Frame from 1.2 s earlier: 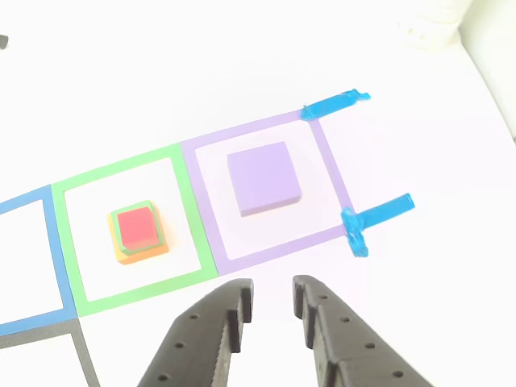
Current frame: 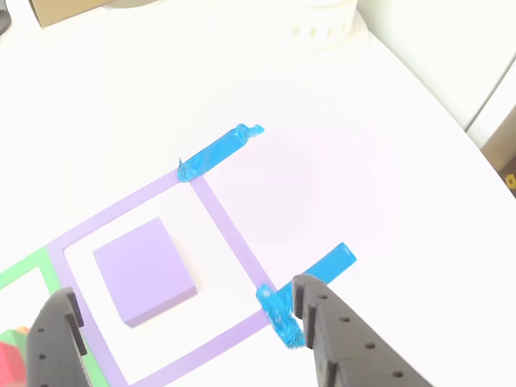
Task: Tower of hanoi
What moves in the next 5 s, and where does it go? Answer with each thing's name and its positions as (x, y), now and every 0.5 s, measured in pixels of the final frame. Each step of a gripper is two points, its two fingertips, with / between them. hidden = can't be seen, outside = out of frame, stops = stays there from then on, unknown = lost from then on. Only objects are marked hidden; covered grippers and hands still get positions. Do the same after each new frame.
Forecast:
purple square block: (145, 272) (120, 338) (119, 368) (115, 361) (129, 346) (142, 320) (157, 288) (172, 278) (183, 278) (198, 273) (205, 268)
black robot gripper: (66, 290)/(302, 278) (8, 310)/(302, 278) (0, 318)/(302, 278) (0, 317)/(302, 278) (0, 313)/(302, 278) (0, 310)/(302, 278) (2, 306)/(302, 278) (23, 301)/(302, 278) (54, 293)/(302, 278) (89, 286)/(302, 278) (105, 283)/(303, 278)

